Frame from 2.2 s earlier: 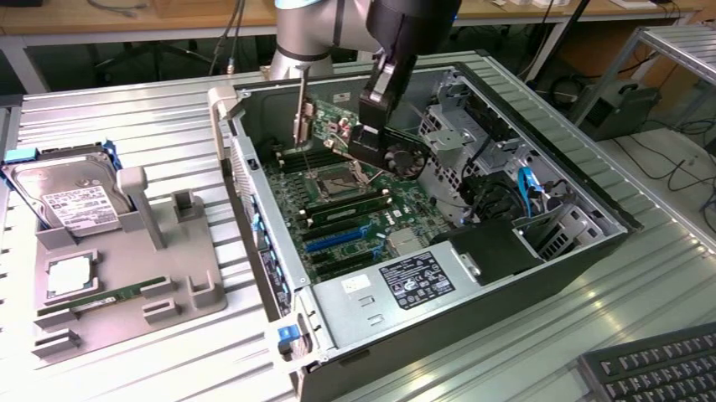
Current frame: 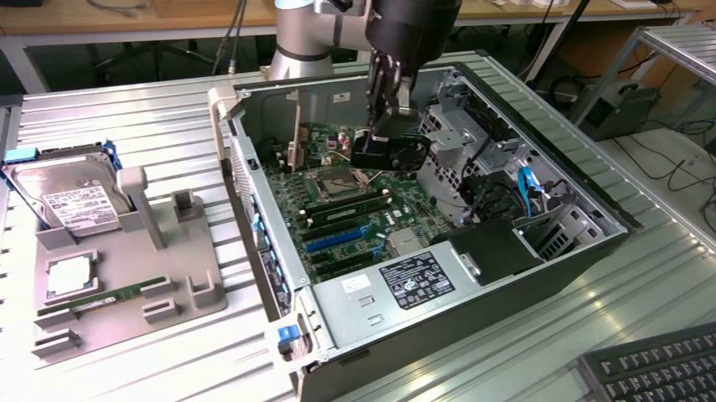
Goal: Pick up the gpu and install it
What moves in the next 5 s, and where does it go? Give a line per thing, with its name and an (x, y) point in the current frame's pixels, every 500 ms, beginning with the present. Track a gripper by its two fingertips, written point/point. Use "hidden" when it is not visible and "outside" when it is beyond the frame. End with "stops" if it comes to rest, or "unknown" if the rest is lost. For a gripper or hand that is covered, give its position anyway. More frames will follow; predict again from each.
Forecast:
graphics card with black cooler: (359, 147) (359, 151) (359, 154) (359, 157) (358, 165) (356, 173) (354, 181) (353, 185) stops
gripper: (372, 140)/(374, 150) (371, 143)/(374, 152) (371, 145)/(375, 154) (370, 148)/(375, 157) (368, 153)/(373, 162) (365, 162)/(371, 171) (364, 171)/(369, 180) (362, 178)/(367, 187) stops

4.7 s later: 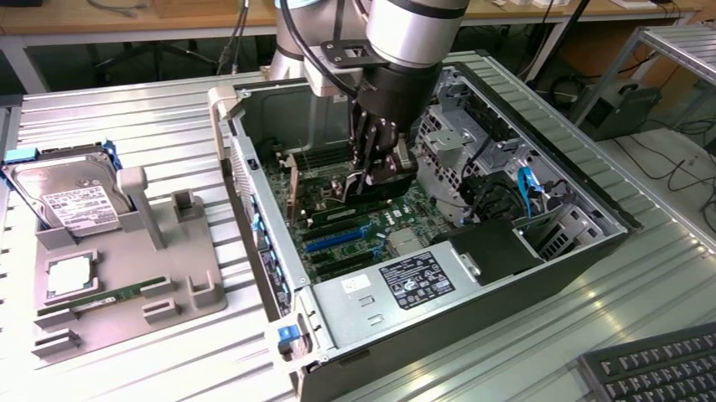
graphics card with black cooler: (352, 189) (352, 190) (347, 194) (345, 197) (343, 201) (342, 205) (341, 207) stops
gripper: (361, 180)/(366, 190) (361, 181)/(366, 190) (357, 187)/(361, 196) (354, 193)/(358, 203) (353, 198)/(357, 208) (351, 201)/(356, 211) (350, 203)/(354, 213) stops

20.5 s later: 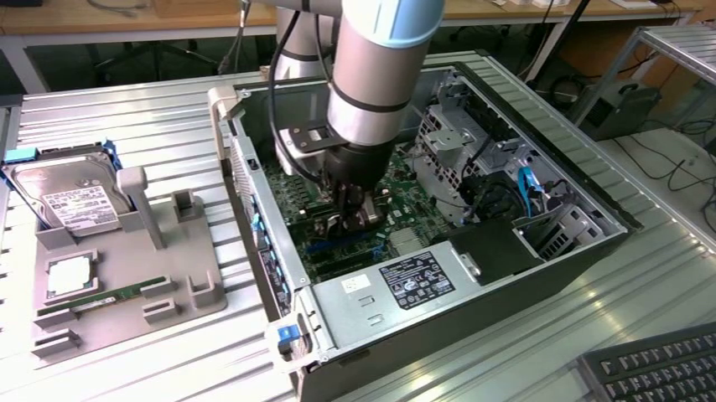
gripper: (338, 222)/(343, 232) (337, 223)/(342, 233) (337, 224)/(341, 233) (337, 225)/(341, 234) (336, 224)/(341, 235) (336, 214)/(345, 231) (338, 203)/(346, 220) (341, 207)/(344, 212) stops

